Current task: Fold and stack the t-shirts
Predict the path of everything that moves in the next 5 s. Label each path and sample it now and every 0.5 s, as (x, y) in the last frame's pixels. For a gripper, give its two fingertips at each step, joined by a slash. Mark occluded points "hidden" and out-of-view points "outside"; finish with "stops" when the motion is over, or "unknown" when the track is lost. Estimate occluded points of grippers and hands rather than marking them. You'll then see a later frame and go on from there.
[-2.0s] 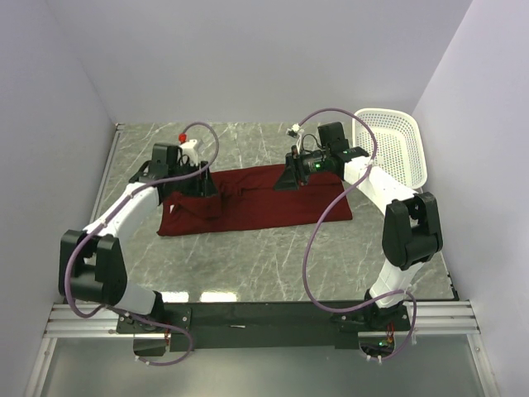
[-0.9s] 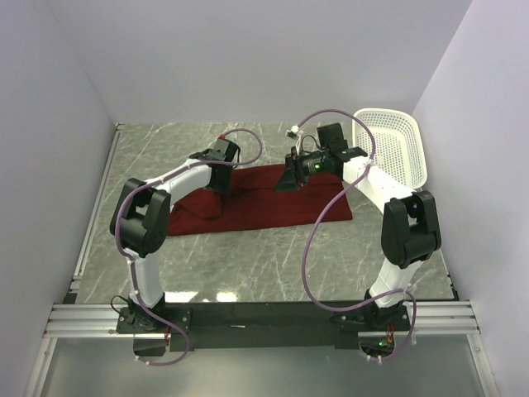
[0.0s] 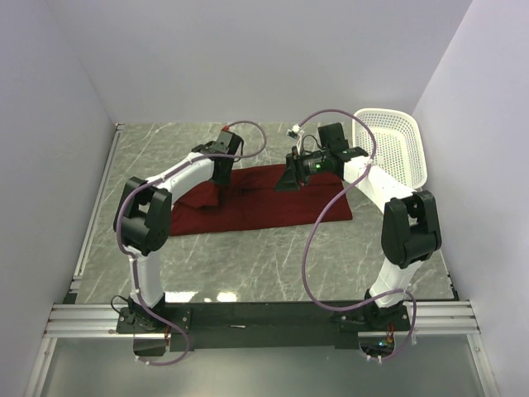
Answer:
robot's left gripper: (217, 182)/(217, 182) (214, 176)/(214, 176) (211, 176)/(211, 176) (211, 173)/(211, 173) (211, 171)/(211, 171) (208, 166)/(213, 168) (197, 159)/(210, 163) (174, 163)/(186, 161) (186, 171)/(194, 167) (191, 169)/(191, 169) (186, 163)/(186, 163)

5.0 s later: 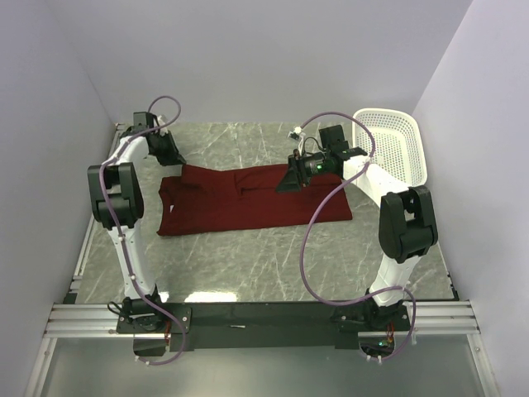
dark red t-shirt: (254, 198) (254, 198) (254, 198) (254, 198) (254, 198) (254, 198) (253, 198) (252, 199) (250, 209) (249, 218) (249, 218)
robot's left gripper: (186, 162)/(186, 162) (180, 154)/(189, 149) (157, 163)/(171, 155) (162, 236)/(170, 220) (171, 232)/(174, 222) (171, 225)/(172, 224) (169, 227)/(169, 227) (168, 229)/(168, 228) (164, 204)/(164, 204) (153, 187)/(162, 175) (140, 176)/(153, 162)
robot's right gripper: (275, 190)/(279, 185) (275, 190)/(279, 185) (279, 193)/(284, 187) (322, 232)/(326, 214) (326, 240)/(328, 221) (335, 238)/(334, 218) (336, 230)/(335, 214) (333, 218)/(333, 217) (327, 257)/(327, 257) (296, 257)/(293, 238) (255, 182)/(267, 179)

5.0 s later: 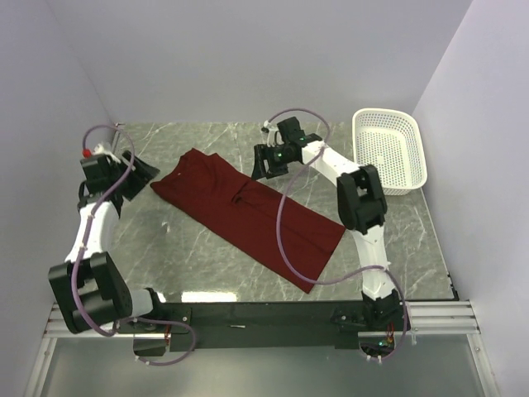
dark red t-shirt: (249, 218) (249, 218) (249, 218) (285, 210) (294, 210) (294, 210) (291, 212) (283, 218) (275, 223) (275, 223) (274, 218)
robot's left gripper: (144, 183)/(158, 170) (163, 205)/(175, 193) (165, 210)/(177, 198) (177, 216)/(187, 204) (235, 244)/(246, 235) (282, 266)/(291, 260) (275, 273)/(275, 273) (236, 269)/(252, 258) (213, 195)/(225, 185) (230, 172)/(236, 167) (234, 160)/(235, 159)
robot's right gripper: (252, 180)/(265, 178) (248, 184)/(259, 185) (255, 186)/(255, 186) (298, 178)/(298, 178) (301, 176)/(316, 175) (314, 181)/(330, 175) (322, 180)/(337, 175) (320, 181)/(335, 175) (308, 175)/(323, 167) (300, 171)/(312, 167) (297, 156)/(309, 159)

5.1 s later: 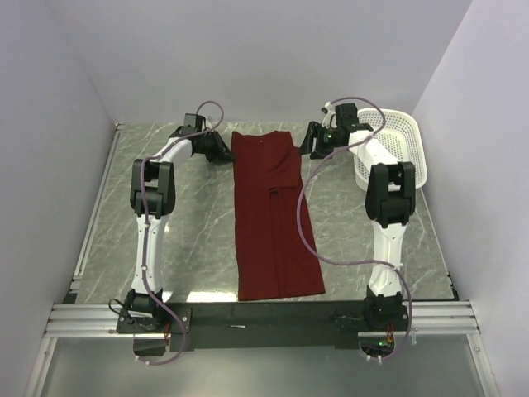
robot's left gripper: (233, 160)/(235, 158) (206, 159)/(215, 152) (191, 178)/(204, 171) (188, 181)/(201, 174) (188, 184)/(201, 177) (188, 186)/(201, 179) stops
robot's right gripper: (297, 154)/(309, 158) (296, 155)/(304, 160) (295, 154)/(298, 156) (301, 156)/(301, 156) (295, 149)/(295, 149) (278, 153)/(278, 153) (255, 160)/(264, 158) (292, 167)/(300, 166) (290, 167)/(297, 166) (292, 170)/(297, 170) (293, 176)/(294, 176)

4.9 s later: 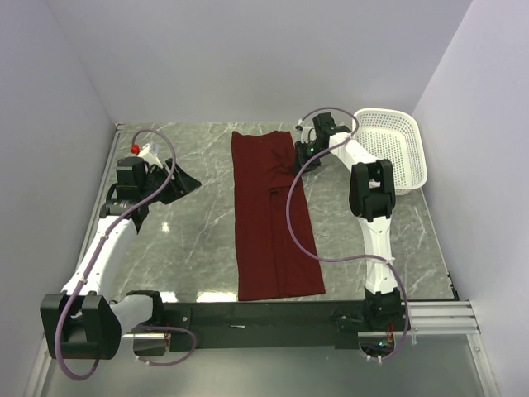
robot's left gripper: (187, 189)/(199, 183) (187, 189)/(199, 183) (186, 189)/(199, 183) (187, 191)/(199, 185) (236, 200)/(247, 200) (247, 198)/(258, 199) (240, 195)/(252, 196) (237, 197)/(249, 198) (236, 198)/(248, 199) stops
robot's right gripper: (293, 175)/(294, 175) (295, 176)/(295, 176) (287, 176)/(287, 176) (297, 169)/(301, 169) (306, 161)/(312, 163) (301, 160)/(307, 164) (303, 158)/(303, 158) (303, 151)/(303, 151) (283, 151)/(283, 151) (265, 165)/(266, 165) (276, 163)/(283, 159)

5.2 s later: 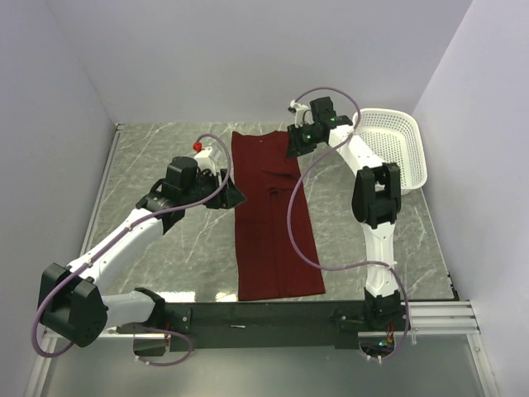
dark red t-shirt: (274, 218) (274, 218) (274, 218) (274, 218) (274, 218) (274, 218) (273, 217) (273, 215) (273, 213) (273, 211) (272, 207)
robot's left gripper: (232, 197)/(245, 198) (231, 202)/(243, 203) (224, 200)/(241, 201) (232, 202)/(250, 222) (237, 232)/(243, 266) (243, 267)/(239, 296) (241, 263)/(238, 292) (249, 282)/(245, 298) (260, 287)/(255, 307) (258, 288)/(258, 291) (254, 255)/(254, 255)
robot's right gripper: (285, 157)/(289, 156) (283, 174)/(283, 174) (286, 173)/(287, 174) (303, 192)/(306, 181) (327, 289)/(316, 266) (318, 296)/(308, 279) (311, 293)/(307, 285) (307, 275)/(307, 275) (307, 272)/(307, 272) (308, 270)/(308, 270) (304, 247)/(304, 247)

